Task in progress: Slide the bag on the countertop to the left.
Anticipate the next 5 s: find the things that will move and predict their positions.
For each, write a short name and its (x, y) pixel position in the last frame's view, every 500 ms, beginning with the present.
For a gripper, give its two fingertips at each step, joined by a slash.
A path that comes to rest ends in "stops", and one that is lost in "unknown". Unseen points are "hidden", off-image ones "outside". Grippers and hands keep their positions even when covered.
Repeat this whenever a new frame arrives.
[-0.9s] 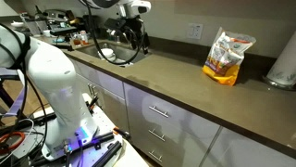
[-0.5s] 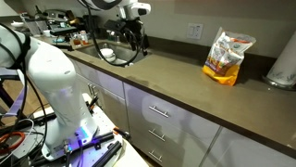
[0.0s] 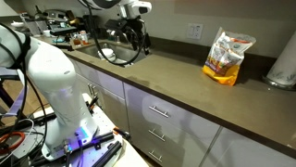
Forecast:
gripper: (147, 54)/(137, 50) (166, 53)/(152, 52) (191, 44)/(174, 45) (213, 31)/(193, 36) (218, 32)/(198, 40) (225, 30)/(205, 40) (228, 32)/(214, 40) (232, 33)/(214, 43) (236, 34)/(218, 44) (231, 40)/(223, 45) (226, 43)/(226, 44)

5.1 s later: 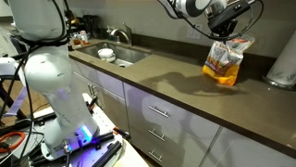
white and orange snack bag: (226, 58) (225, 58) (221, 58) (212, 59) (204, 59) (195, 59) (183, 58) (176, 58) (171, 58) stops
gripper: (226, 43)/(225, 44) (223, 43)/(222, 44) (209, 42)/(208, 43) (196, 40)/(195, 41) (188, 42)/(187, 42) (177, 42)/(177, 42) (165, 41)/(165, 41) (157, 44)/(157, 44) (155, 45)/(154, 45) (162, 37)/(154, 39) (167, 26)/(150, 31)

